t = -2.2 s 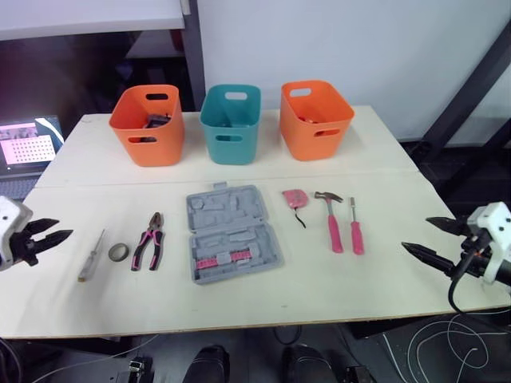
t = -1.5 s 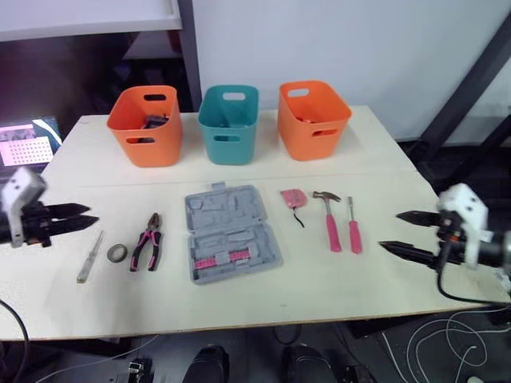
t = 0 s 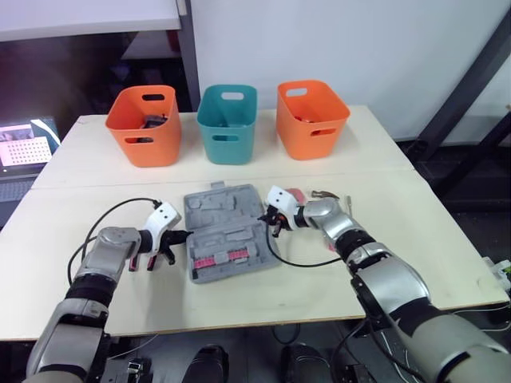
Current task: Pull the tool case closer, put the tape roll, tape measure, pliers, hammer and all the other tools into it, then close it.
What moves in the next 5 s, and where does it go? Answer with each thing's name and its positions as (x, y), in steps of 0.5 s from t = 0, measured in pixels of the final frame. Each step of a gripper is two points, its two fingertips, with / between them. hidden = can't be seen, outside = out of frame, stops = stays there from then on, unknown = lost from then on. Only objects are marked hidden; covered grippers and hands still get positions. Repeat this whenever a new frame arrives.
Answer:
grey tool case: (230, 234) (233, 241) (236, 248) (239, 255) (236, 267) (233, 279) (230, 289) (230, 293) stops
left gripper: (191, 232)/(193, 233) (194, 238)/(196, 239) (197, 244)/(199, 246) (200, 251)/(202, 252) (196, 262)/(198, 263) (192, 273)/(194, 274) (189, 282)/(192, 283) (189, 286)/(192, 288) (170, 279)/(174, 284) (122, 261)/(131, 273) (80, 241)/(97, 261)
right gripper: (259, 217)/(257, 219) (264, 227)/(262, 228) (269, 236)/(266, 238) (273, 246)/(271, 247) (271, 256)/(269, 257) (269, 265)/(267, 267) (269, 275)/(266, 276) (269, 280)/(267, 282) (288, 276)/(286, 280) (333, 262)/(327, 273) (367, 238)/(351, 260)

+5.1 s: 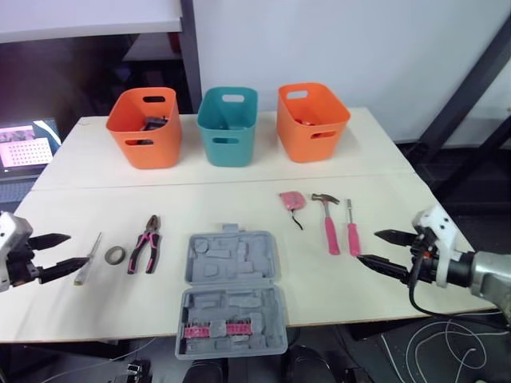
dark tape roll: (115, 255) (121, 251) (123, 248) (119, 251) (123, 247) (126, 248) (164, 234) (200, 230) (202, 241) stops
pink and black pliers: (147, 244) (153, 241) stops
left gripper: (71, 237)/(90, 259) (53, 265)/(82, 280) (97, 248)/(127, 256) (117, 242)/(138, 246) (120, 246)/(140, 251) (131, 244)/(137, 248) (168, 231)/(173, 237) (204, 227)/(208, 234) (205, 238)/(209, 243) (206, 239)/(210, 245) (201, 234)/(207, 242)
right gripper: (374, 233)/(356, 257) (316, 203)/(308, 235) (280, 199)/(274, 233) (275, 197)/(267, 233) (264, 204)/(259, 242) (268, 204)/(263, 242) (270, 206)/(263, 244) (274, 210)/(264, 247) (279, 207)/(267, 243) stops

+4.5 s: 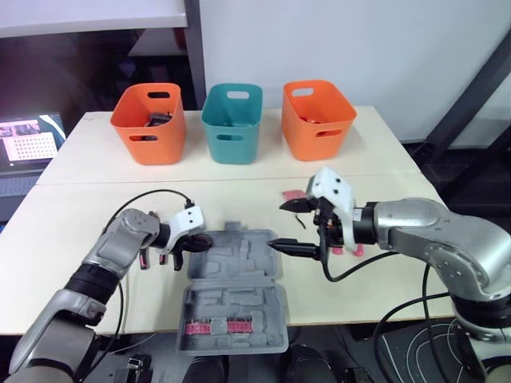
left gripper: (206, 239)/(210, 245) (201, 234)/(207, 242) (199, 229)/(206, 240) (207, 228)/(213, 240) (207, 230)/(212, 238) (204, 228)/(210, 236) (199, 224)/(206, 234) (195, 220)/(203, 231) (110, 237)/(131, 247) (62, 242)/(90, 254) (68, 267)/(101, 277)
right gripper: (279, 207)/(267, 243) (280, 207)/(268, 242) (281, 207)/(268, 242) (280, 207)/(268, 241) (281, 206)/(268, 241) (283, 208)/(271, 243) (286, 210)/(274, 245) (289, 212)/(277, 247) (361, 226)/(339, 251) (391, 225)/(366, 246) (311, 202)/(299, 233)

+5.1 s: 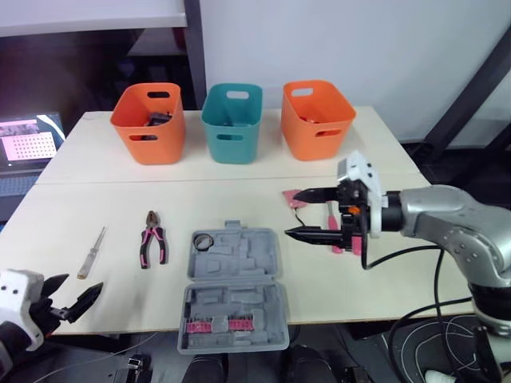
pink tape measure: (296, 199) (298, 199) (293, 198) (290, 198) (289, 201) (291, 209) (292, 218) (297, 247) (300, 271) (300, 276) (301, 277)
left gripper: (69, 274)/(104, 282) (69, 267)/(104, 276) (146, 212)/(162, 237) (180, 196)/(190, 228) (186, 203)/(197, 234) (190, 204)/(201, 236) (193, 205)/(205, 237) (204, 212)/(213, 245) (213, 223)/(218, 258) (214, 229)/(218, 264) (212, 230)/(217, 265)
right gripper: (292, 197)/(283, 231) (287, 197)/(279, 231) (305, 209)/(286, 235) (308, 204)/(289, 223) (304, 200)/(290, 214) (302, 211)/(291, 223) (301, 223)/(293, 232) (304, 257)/(297, 265) (307, 282)/(301, 291) (314, 280)/(306, 298) (324, 270)/(314, 302)

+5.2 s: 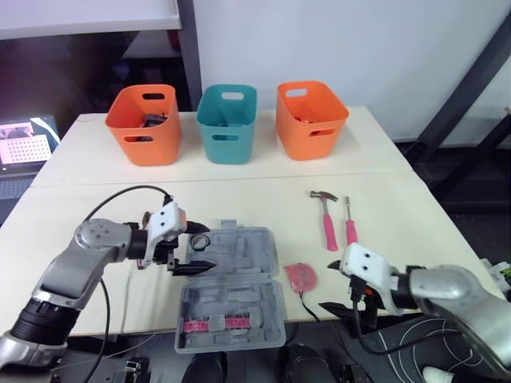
pink tape measure: (301, 277) (302, 277) (301, 276) (289, 263) (277, 250) (265, 240) (258, 238) (251, 236) stops
left gripper: (211, 231)/(216, 265) (202, 234)/(209, 268) (200, 231)/(207, 266) (190, 236)/(200, 269) (181, 240)/(193, 273) (174, 244)/(187, 277) (172, 247)/(185, 280) (171, 249)/(184, 282) (174, 247)/(186, 279) (176, 245)/(188, 277) (175, 241)/(187, 272)
right gripper: (327, 266)/(318, 304) (315, 266)/(318, 303) (294, 259)/(298, 293) (283, 248)/(286, 279) (272, 237)/(274, 264) (262, 229)/(263, 253) (257, 228)/(257, 251) (252, 227)/(252, 248) (253, 227)/(252, 246) (253, 227)/(251, 243) (256, 220)/(253, 236)

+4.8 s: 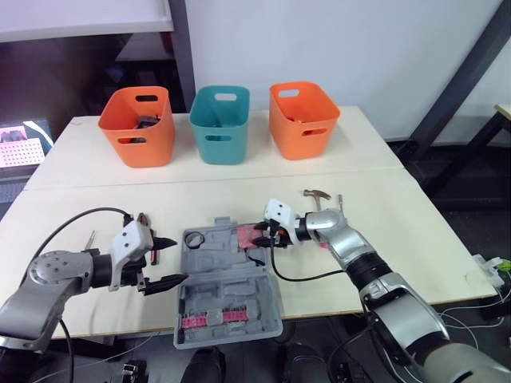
grey tool case: (227, 284) (227, 284) (227, 284) (231, 283) (232, 288) (238, 286) (237, 287) (235, 287) (237, 286) stops
dark tape roll: (194, 239) (195, 239) (194, 240) (198, 239) (201, 242) (208, 240) (206, 240) (205, 241) (207, 240) stops
pink tape measure: (250, 236) (251, 237) (251, 237) (253, 237) (256, 241) (264, 242) (262, 241) (261, 241) (263, 241) stops
pink and black pliers: (145, 241) (146, 240) (145, 241) (148, 240) (150, 242) (159, 238) (157, 239) (155, 240) (158, 236) (170, 229) (216, 225)
left gripper: (178, 243)/(189, 275) (170, 238)/(184, 266) (119, 237)/(141, 257) (41, 267)/(73, 271) (44, 267)/(79, 269) (67, 261)/(105, 260) (91, 245)/(127, 241) (133, 218)/(163, 217) (146, 230)/(171, 233) (164, 224)/(179, 229) (215, 215)/(223, 232)
right gripper: (253, 227)/(251, 242) (260, 210)/(255, 227) (309, 215)/(294, 240) (376, 239)/(351, 260) (342, 213)/(322, 241) (304, 195)/(296, 230) (299, 195)/(293, 232) (305, 190)/(296, 227) (313, 181)/(301, 216) (310, 178)/(299, 213) (287, 187)/(283, 228)

